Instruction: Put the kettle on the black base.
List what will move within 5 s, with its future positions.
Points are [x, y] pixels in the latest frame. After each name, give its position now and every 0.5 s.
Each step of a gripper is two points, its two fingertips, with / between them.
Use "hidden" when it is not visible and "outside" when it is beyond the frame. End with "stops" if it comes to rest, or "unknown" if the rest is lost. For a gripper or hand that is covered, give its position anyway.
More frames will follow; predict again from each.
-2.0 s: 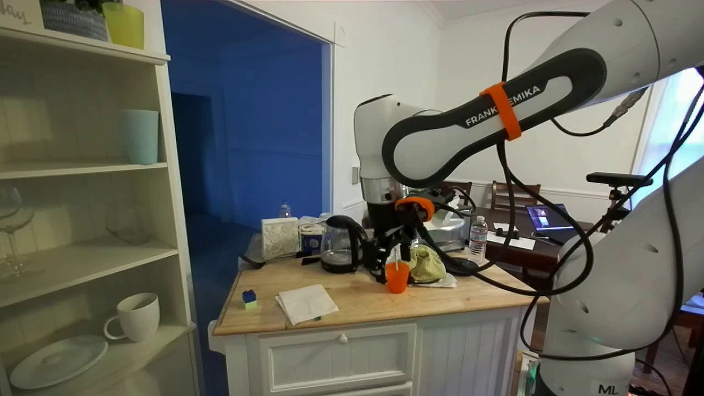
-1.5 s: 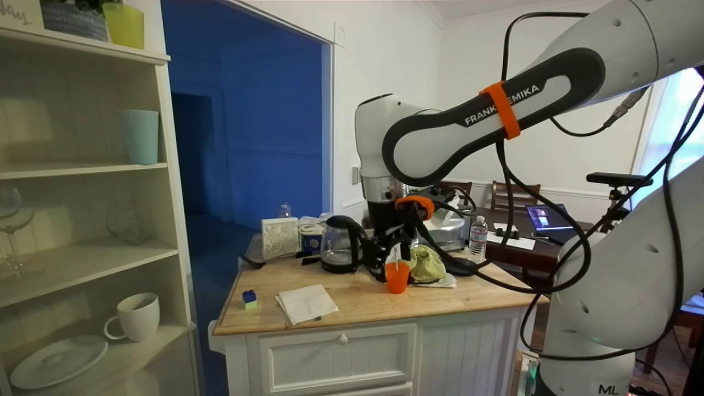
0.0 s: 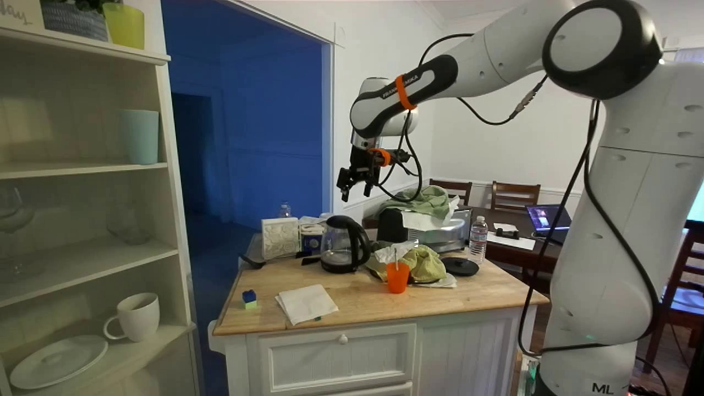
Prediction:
glass kettle with black handle: [343, 245] [343, 245] [343, 245] [343, 245] [343, 245] [343, 245] [342, 244] [341, 244] [345, 237] [349, 230] [358, 224]
gripper: [366, 196]/[346, 200] [360, 203]/[341, 207] [360, 211]/[342, 214] [362, 215]/[344, 219] [364, 222]/[348, 228] [359, 226]/[343, 232] [356, 231]/[349, 234] [356, 231]/[347, 234] [356, 231]/[347, 233] [359, 223]/[349, 224] [372, 211]/[362, 211]

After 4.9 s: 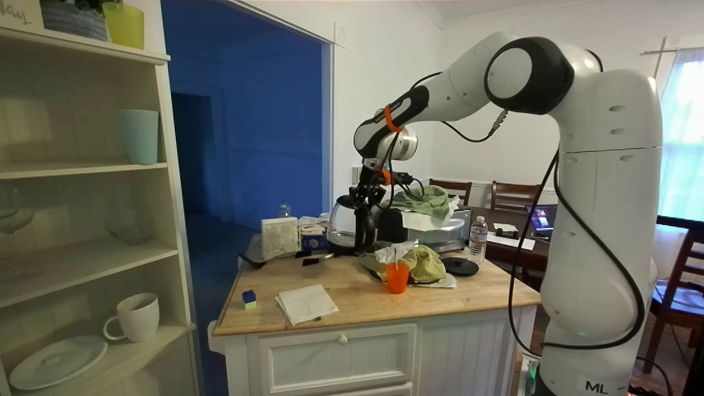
glass kettle with black handle: [352, 225] [375, 219] [402, 215] [433, 221] [447, 231] [459, 240] stops
gripper: [367, 214]/[358, 215] [390, 202]/[379, 202] [419, 199]/[407, 198] [450, 206]/[437, 204] [461, 216]/[448, 215] [469, 226]/[457, 225] stops

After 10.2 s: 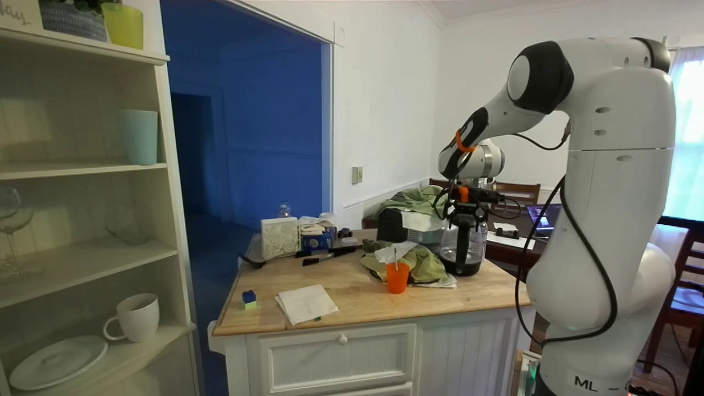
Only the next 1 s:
gripper: [476, 230]/[452, 228] [464, 227]/[439, 224] [469, 213]/[443, 209]

